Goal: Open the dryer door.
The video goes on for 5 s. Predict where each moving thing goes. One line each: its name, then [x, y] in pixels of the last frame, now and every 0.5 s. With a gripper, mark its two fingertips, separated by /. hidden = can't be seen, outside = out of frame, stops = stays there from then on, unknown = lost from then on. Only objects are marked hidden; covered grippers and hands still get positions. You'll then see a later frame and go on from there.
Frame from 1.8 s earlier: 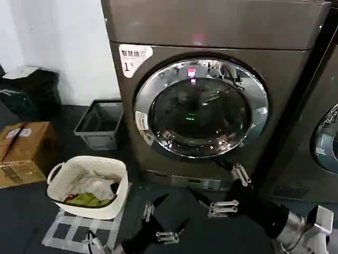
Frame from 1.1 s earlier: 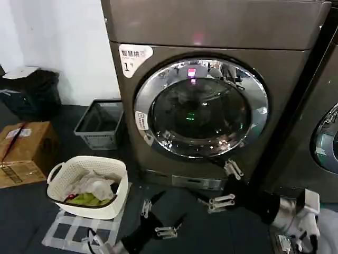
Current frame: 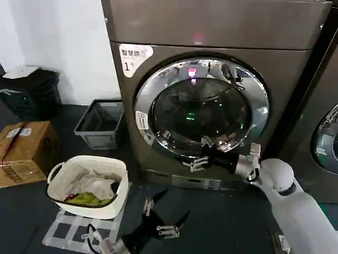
round chrome-rimmed dryer door: [201, 108] [201, 108] [201, 108] [201, 108] [201, 108] [201, 108] [201, 108] [201, 111] [200, 115] [200, 117] [200, 119]
robot's left gripper: [170, 192]/[188, 209] [172, 193]/[189, 210] [172, 193]/[189, 211] [171, 193]/[189, 210] [172, 194]/[189, 211] [171, 193]/[188, 210] [170, 192]/[187, 209] [169, 191]/[187, 208] [164, 193]/[182, 209] [156, 194]/[174, 210] [135, 193]/[153, 206]
robot's right gripper: [177, 147]/[186, 131] [173, 138]/[183, 124] [158, 137]/[168, 122] [150, 134]/[160, 120] [142, 134]/[152, 121] [138, 131]/[149, 118] [132, 130]/[142, 117] [128, 138]/[137, 123] [131, 147]/[139, 130] [132, 156]/[139, 137] [133, 159]/[140, 139]

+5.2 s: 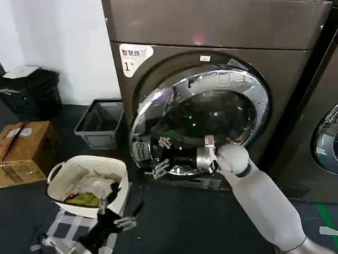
round chrome-rimmed dryer door: [200, 120] [199, 123] [198, 126] [198, 132] [200, 139] [205, 142] [208, 144] [208, 144] [227, 161] [265, 175] [298, 179]
robot's left gripper: [125, 190]/[144, 200] [92, 179]/[112, 185] [58, 161]/[80, 164] [48, 149]/[71, 152] [53, 135]/[76, 138] [83, 130]/[104, 136] [117, 135]/[135, 143] [138, 139]/[155, 150] [162, 148]/[178, 163] [177, 157]/[191, 175] [197, 170]/[211, 191]
robot's right gripper: [133, 162]/[139, 141] [133, 168]/[138, 146] [136, 176]/[139, 151] [140, 185]/[141, 158] [147, 199]/[147, 169] [158, 213]/[157, 179] [177, 204]/[178, 175] [204, 195]/[208, 170] [242, 186]/[250, 165] [298, 175]/[316, 160] outside

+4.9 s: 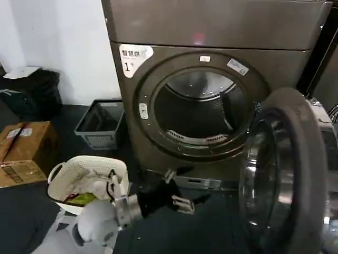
round chrome-rimmed dryer door: [296, 179] [307, 177] [309, 177] [309, 177] [316, 175] [322, 171] [323, 166] [325, 160] [324, 155] stops
robot's left gripper: [192, 167]/[206, 187] [216, 176]/[230, 199] [243, 180]/[257, 205] [265, 180]/[280, 206] [288, 179]/[304, 206] [312, 178]/[331, 207] [335, 175]/outside [319, 168]/[337, 194] [299, 161]/[314, 184] [295, 161]/[311, 182] [312, 161]/[331, 184]

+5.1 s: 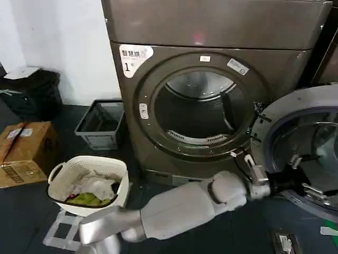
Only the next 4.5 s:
robot's left gripper: [320, 161]/outside [315, 150]/[335, 179] [273, 145]/[287, 173] [221, 149]/[230, 174] [172, 154]/[178, 176] [132, 162]/[135, 183] [101, 168]/[104, 188] [84, 169]/[86, 189] [74, 171]/[76, 190] [74, 173]/[76, 192]

